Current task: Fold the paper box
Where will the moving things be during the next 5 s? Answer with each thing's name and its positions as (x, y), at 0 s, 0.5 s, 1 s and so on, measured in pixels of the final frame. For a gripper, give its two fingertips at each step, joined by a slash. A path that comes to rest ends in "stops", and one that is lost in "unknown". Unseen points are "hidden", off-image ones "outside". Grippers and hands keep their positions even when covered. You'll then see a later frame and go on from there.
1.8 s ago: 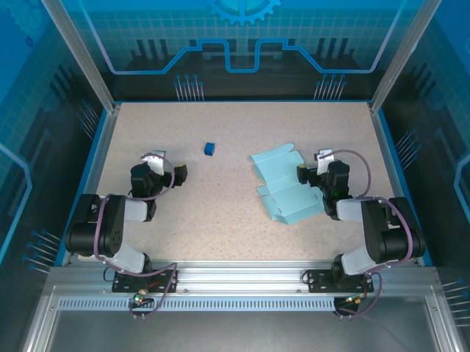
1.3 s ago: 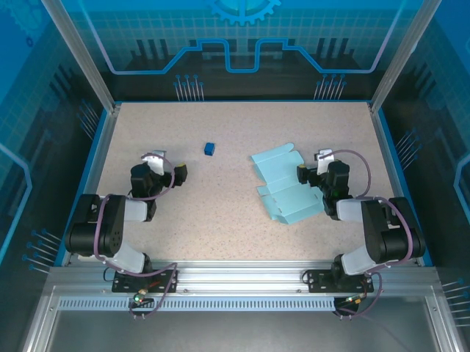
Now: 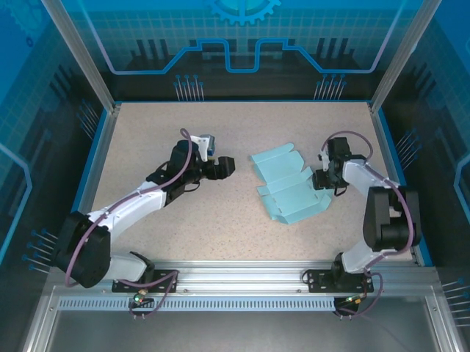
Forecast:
light blue paper box: (289, 183) (278, 180) (254, 180) (240, 184) (239, 175) (241, 171) (241, 174) (239, 174) (237, 175) (234, 179) (233, 182)
robot's left gripper: (215, 161)/(233, 162) (216, 163)/(234, 164) (217, 157)/(236, 165) (204, 130)/(219, 145) (216, 146)/(218, 148) (215, 157)/(215, 157) (214, 157)/(215, 157) (211, 159)/(212, 159) (190, 180)/(200, 178) (201, 138)/(219, 150) (215, 145)/(228, 164)
robot's right gripper: (318, 184)/(332, 183) (314, 180)/(315, 180) (289, 172)/(289, 171) (277, 172)/(277, 172) (277, 162)/(278, 161) (284, 169)/(298, 166) (271, 182)/(283, 183) (270, 179)/(272, 179) (275, 168)/(276, 168) (265, 161)/(265, 161) (264, 166)/(264, 165)

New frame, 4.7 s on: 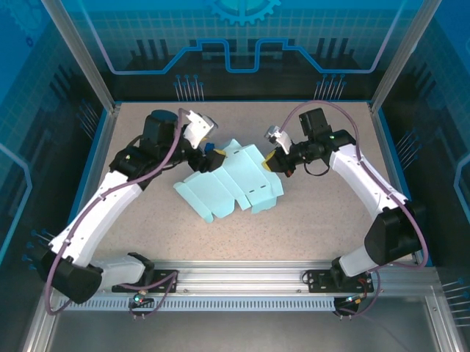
light blue paper box: (232, 180) (233, 183) (237, 191) (237, 189) (248, 186) (250, 187) stops
robot's left gripper: (209, 137)/(224, 154) (221, 151)/(230, 166) (226, 153)/(227, 155) (232, 149)/(233, 149) (219, 147)/(232, 152) (212, 162)/(226, 167) (250, 191)/(257, 195) (259, 194)/(262, 195) (258, 193)/(261, 194) (237, 172)/(246, 175) (231, 161)/(241, 165)
robot's right gripper: (264, 165)/(264, 165) (264, 167)/(264, 167) (268, 170)/(268, 170) (266, 164)/(267, 164) (276, 172)/(277, 172) (281, 171)/(281, 171) (283, 171)/(283, 171) (280, 170)/(280, 170) (262, 172)/(262, 172) (271, 165)/(271, 165) (276, 164)/(276, 164)

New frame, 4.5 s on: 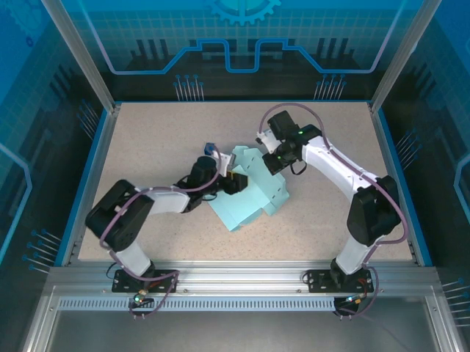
light blue paper box: (248, 187) (251, 188) (254, 189) (257, 191) (256, 192) (256, 192) (256, 193) (257, 193) (257, 196) (259, 196) (262, 196)
robot's left gripper: (239, 175)/(248, 178) (231, 160)/(240, 163) (238, 170)/(248, 175) (245, 177)/(253, 181) (245, 175)/(254, 180) (248, 151)/(256, 156) (255, 159)/(261, 163) (240, 149)/(248, 160) (247, 148)/(251, 160) (236, 150)/(243, 160) (208, 160)/(217, 162)

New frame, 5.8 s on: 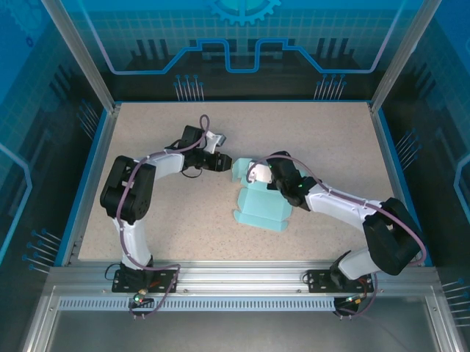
robot's left gripper: (226, 164)/(232, 165) (229, 167)/(235, 169) (229, 173)/(235, 176) (239, 177)/(244, 181) (245, 175)/(249, 179) (246, 178)/(250, 183) (245, 171)/(252, 177) (247, 169)/(253, 175) (249, 173)/(253, 178) (249, 174)/(254, 179) (248, 170)/(256, 176)

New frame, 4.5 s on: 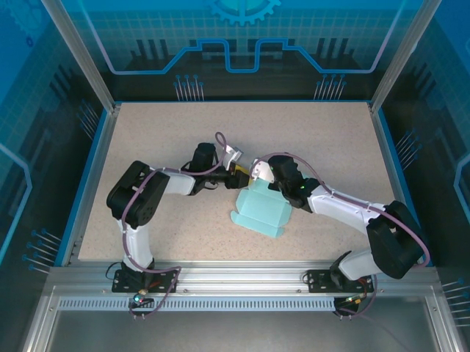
light blue paper box: (267, 197) (266, 194) (266, 192) (266, 194) (266, 195) (265, 192) (266, 190) (270, 188) stops
robot's left gripper: (249, 174)/(253, 179) (248, 170)/(256, 177) (246, 168)/(256, 175) (251, 172)/(257, 178) (250, 173)/(257, 179) (246, 169)/(256, 175) (246, 168)/(254, 174) (243, 163)/(250, 169) (234, 160)/(241, 164) (240, 164)/(246, 167) (247, 167)/(251, 171)

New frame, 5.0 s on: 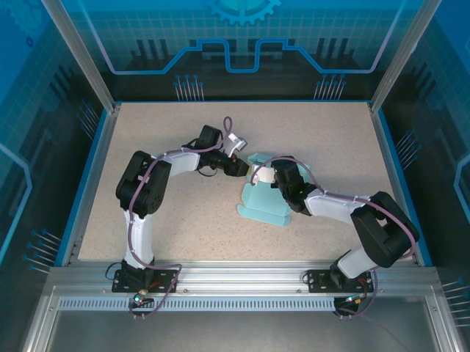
light blue paper box: (272, 188) (272, 188) (271, 186) (271, 185) (270, 185) (269, 185) (268, 185) (265, 185) (263, 185) (264, 185) (263, 177)
robot's left gripper: (247, 167)/(251, 171) (249, 172)/(253, 176) (249, 166)/(255, 171) (251, 166)/(259, 170) (251, 166)/(259, 171) (250, 165)/(257, 168) (250, 164)/(258, 167) (246, 162)/(255, 165) (250, 161)/(254, 162) (253, 160)/(257, 162) (250, 159)/(251, 159)

